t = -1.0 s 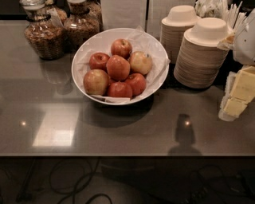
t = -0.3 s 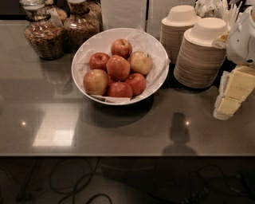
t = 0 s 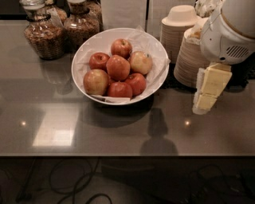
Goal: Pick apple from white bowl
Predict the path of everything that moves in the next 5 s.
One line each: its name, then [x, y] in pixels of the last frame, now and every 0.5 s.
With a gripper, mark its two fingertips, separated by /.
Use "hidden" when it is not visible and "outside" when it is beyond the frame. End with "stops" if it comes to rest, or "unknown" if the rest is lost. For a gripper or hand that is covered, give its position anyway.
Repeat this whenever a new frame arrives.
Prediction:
robot gripper with yellow fingers: [199, 112]/[187, 40] [184, 107]/[168, 36] [173, 102]/[155, 33] [164, 96]/[146, 30] [155, 90]/[136, 26] [145, 89]/[127, 32] [136, 88]/[118, 38] [135, 86]/[115, 38] [136, 84]/[114, 36] [137, 83]/[111, 33] [134, 85]/[105, 38]

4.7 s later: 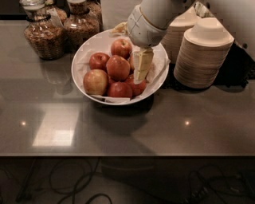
red apple: [118, 68] [118, 68] [118, 68] [117, 68] [117, 68] [119, 69] [120, 71] [120, 70] [120, 66] [121, 66] [127, 63]
robot gripper with yellow fingers: [137, 83]/[109, 34] [133, 86]/[103, 40] [133, 89]/[101, 45] [134, 90]/[102, 51] [133, 87]/[107, 56] [132, 86]/[109, 58] [131, 85]/[110, 60] [130, 84]/[110, 60] [128, 80]/[110, 56] [128, 79]/[112, 56] [132, 78]/[117, 54]

